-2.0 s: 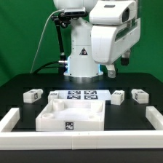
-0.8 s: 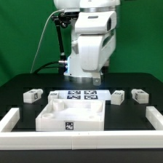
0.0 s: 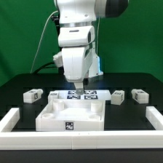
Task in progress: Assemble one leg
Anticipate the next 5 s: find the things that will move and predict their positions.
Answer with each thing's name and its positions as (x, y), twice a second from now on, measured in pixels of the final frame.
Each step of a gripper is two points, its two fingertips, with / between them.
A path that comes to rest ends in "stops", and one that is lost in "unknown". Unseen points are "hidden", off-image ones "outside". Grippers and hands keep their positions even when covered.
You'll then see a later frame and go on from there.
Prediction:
white square tabletop: (72, 115) (72, 115) (72, 115) (72, 115) (72, 116) (71, 116) (70, 117) (82, 117) (95, 117) (115, 118) (121, 119)
gripper: (81, 92)/(86, 84) (78, 99)/(81, 92) (78, 103)/(81, 96) (78, 112)/(82, 103) (78, 110)/(80, 105) (79, 108)/(79, 107) (78, 108)/(79, 107) (85, 109)/(84, 109) (89, 109)/(88, 108) (110, 110)/(110, 110) (118, 113)/(117, 113)

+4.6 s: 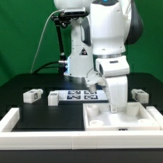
white square tabletop: (120, 118) (121, 119) (123, 120) stops
gripper: (113, 111)/(112, 110) (118, 113)/(117, 113) (118, 115)/(116, 111) (119, 118)/(115, 109) (117, 109)/(115, 101) (118, 97)/(119, 91) (116, 97)/(125, 91) (129, 92)/(147, 88) (131, 91)/(151, 88) (134, 91)/(153, 88) (130, 94)/(149, 91)

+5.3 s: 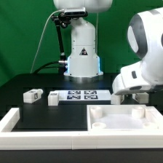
white table leg: (140, 96) (140, 96) (139, 96) (139, 88) (140, 78) (140, 79) (139, 79) (139, 80) (142, 82) (149, 89) (152, 94)
gripper: (131, 95)/(150, 93) (132, 98)/(148, 96) (136, 97)/(144, 96) (136, 92)/(144, 91) (137, 75)/(146, 74) (138, 79)/(147, 78) (133, 75)/(143, 73) (135, 76)/(145, 75) (134, 76)/(144, 74) (148, 83)/(158, 81) (147, 87)/(158, 86)

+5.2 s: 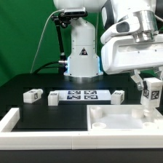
white table leg: (151, 96) (156, 99) (155, 105) (153, 105) (152, 106) (151, 108) (153, 111) (154, 111) stops
gripper: (145, 89)/(156, 87) (150, 91)/(161, 89) (148, 98)/(160, 96) (148, 97)/(159, 95) (144, 97)/(155, 95) (145, 101)/(156, 100) (145, 103)/(156, 102) (139, 104)/(162, 101) (138, 104)/outside (142, 101)/outside (143, 103)/outside

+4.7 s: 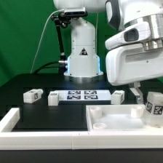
white table leg: (155, 111) (154, 111) (153, 111) (153, 111) (152, 110) (152, 110) (152, 110) (152, 110) (152, 110) (151, 110) (150, 110)
gripper: (145, 102)/outside (143, 105)/outside (149, 103)/(161, 99) (147, 102)/(160, 99) (145, 100)/(159, 101) (146, 100)/(158, 102) (140, 100)/outside (141, 105)/outside (142, 107)/outside (149, 106)/(161, 104) (150, 106)/(160, 104)

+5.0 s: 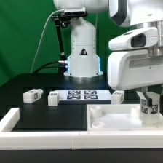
white table leg: (150, 110) (151, 110) (152, 110) (151, 110) (151, 110) (151, 111) (151, 112) (153, 112) stops
gripper: (150, 106)/(160, 104) (150, 105)/(161, 103) (151, 105)/(162, 103) (151, 106)/(162, 103) (146, 107)/(160, 105) (141, 107)/(154, 108) (140, 105)/(150, 108) (138, 104)/(151, 109) (137, 104)/outside (139, 108)/outside (144, 109)/outside

